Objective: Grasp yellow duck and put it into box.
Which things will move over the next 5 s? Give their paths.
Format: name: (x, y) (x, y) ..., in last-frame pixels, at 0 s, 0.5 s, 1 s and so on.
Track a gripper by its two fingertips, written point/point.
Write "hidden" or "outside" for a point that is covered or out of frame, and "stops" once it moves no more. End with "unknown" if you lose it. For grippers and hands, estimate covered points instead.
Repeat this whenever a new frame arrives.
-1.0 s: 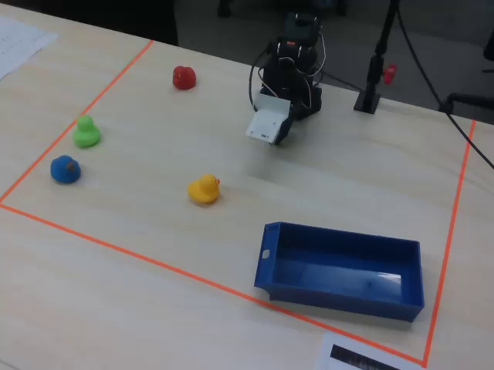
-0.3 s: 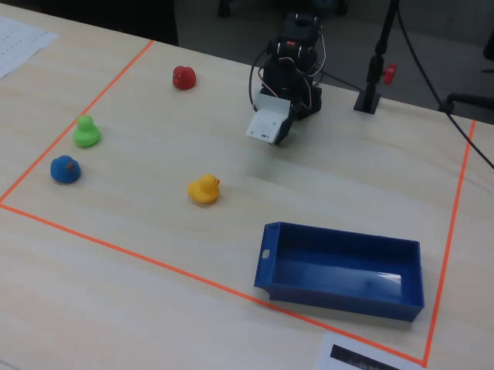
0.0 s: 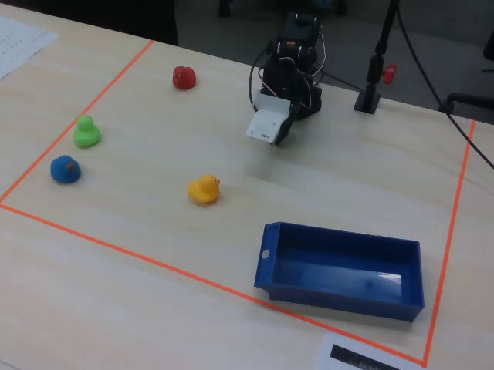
yellow rubber duck: (204, 190) (204, 190) (204, 190) (204, 190) (204, 190) (204, 190) (204, 190) (203, 188) (226, 166) (289, 149) (349, 181)
gripper: (273, 144)/(273, 144) (273, 144)/(273, 144) (273, 144)/(273, 144) (273, 145)/(275, 145) (259, 147)/(259, 147) (214, 167)/(220, 170) (196, 185)/(208, 195) (196, 189)/(203, 195) (192, 177)/(194, 179) (295, 128)/(299, 128) (350, 169)/(355, 169)

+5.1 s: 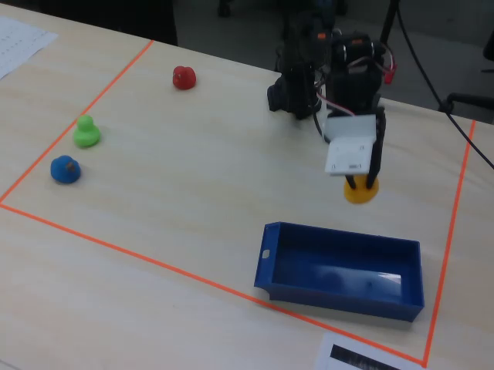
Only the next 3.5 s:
yellow rubber duck: (361, 187) (327, 265) (316, 264) (319, 266) stops
gripper: (355, 188)/(360, 188) (322, 270)/(327, 270) (311, 270)/(315, 271) (302, 263)/(325, 267) (267, 175)/(267, 175) (274, 145)/(274, 145) stops

